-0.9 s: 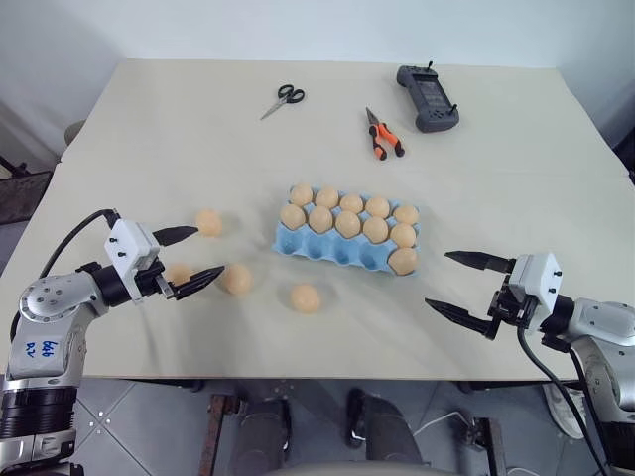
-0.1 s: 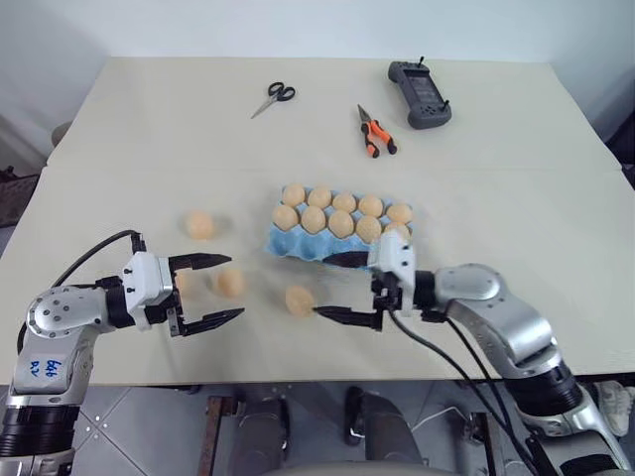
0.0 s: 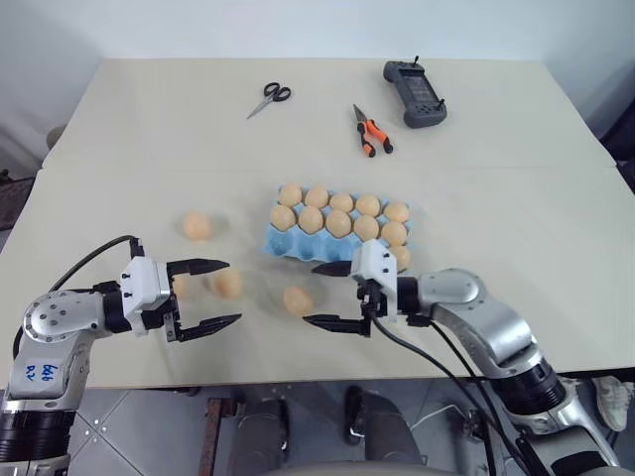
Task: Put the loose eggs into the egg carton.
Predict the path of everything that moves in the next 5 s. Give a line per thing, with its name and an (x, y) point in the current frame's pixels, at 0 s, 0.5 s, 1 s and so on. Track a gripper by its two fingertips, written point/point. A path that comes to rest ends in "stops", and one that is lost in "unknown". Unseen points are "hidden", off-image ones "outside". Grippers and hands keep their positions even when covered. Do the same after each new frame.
brown egg: (298, 300) (294, 299) (312, 272) (359, 245) (358, 252) (355, 250) (349, 251) (351, 250) (349, 249) (345, 249) (343, 248)
brown egg: (228, 283) (224, 284) (220, 287) (219, 286) (222, 284) (221, 283) (215, 286) (226, 267) (257, 246) (289, 246) (316, 245)
brown egg: (175, 286) (165, 286) (166, 291) (170, 291) (165, 288) (163, 287) (157, 287) (149, 296) (124, 304) (100, 311) (83, 315)
brown egg: (197, 226) (192, 228) (187, 230) (186, 230) (189, 229) (188, 228) (183, 230) (185, 229) (183, 230) (178, 230) (176, 231)
left gripper: (230, 264)/(242, 315) (217, 285)/(229, 335) (215, 272)/(229, 320) (221, 268)/(237, 315) (196, 260)/(222, 299) (162, 270)/(193, 304) (211, 265)/(236, 300) (228, 250)/(250, 278) (249, 223)/(269, 255) (264, 210)/(283, 248) (244, 197)/(269, 239)
right gripper: (311, 270)/(303, 317) (287, 278)/(278, 320) (308, 258)/(297, 288) (354, 226)/(342, 257) (379, 224)/(366, 270) (407, 252)/(401, 309) (389, 261)/(382, 320) (379, 261)/(368, 316) (387, 253)/(370, 304) (386, 246)/(367, 295) (378, 240)/(358, 291)

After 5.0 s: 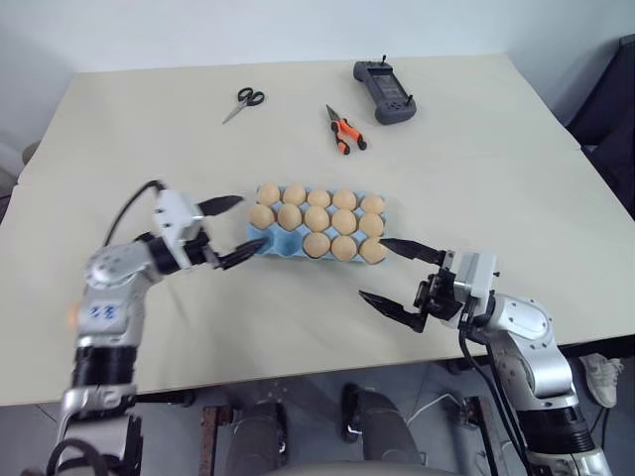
brown egg: (83, 315) (95, 314) (105, 312) (94, 319) (140, 269) (228, 253) (278, 244) stops
brown egg: (176, 231) (176, 231) (171, 234) (166, 236) (176, 231) (171, 234) (165, 237) (166, 237) (165, 238) (166, 238) (191, 221)
left gripper: (244, 197)/(269, 239) (46, 261)/(105, 268) (39, 314)/(93, 311) (87, 302)/(134, 304) (147, 251)/(173, 265) (241, 234)/(258, 264) (261, 219)/(279, 259) (163, 243)/(198, 270) (139, 233)/(180, 251) (163, 217)/(193, 231) (198, 203)/(218, 221)
right gripper: (378, 240)/(358, 291) (358, 239)/(345, 294) (354, 243)/(345, 298) (354, 242)/(344, 297) (354, 241)/(343, 295) (372, 240)/(356, 291) (380, 238)/(362, 289) (370, 236)/(353, 288) (364, 235)/(348, 288) stops

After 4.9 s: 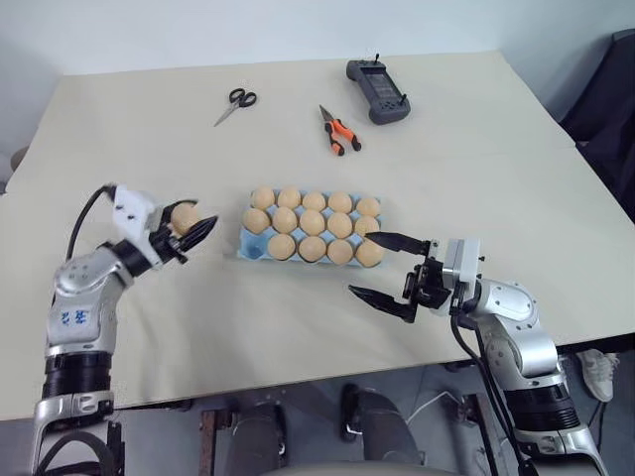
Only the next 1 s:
brown egg: (186, 218) (214, 231) (243, 244)
left gripper: (198, 200)/(218, 216) (194, 215)/(216, 239) (189, 229)/(215, 262)

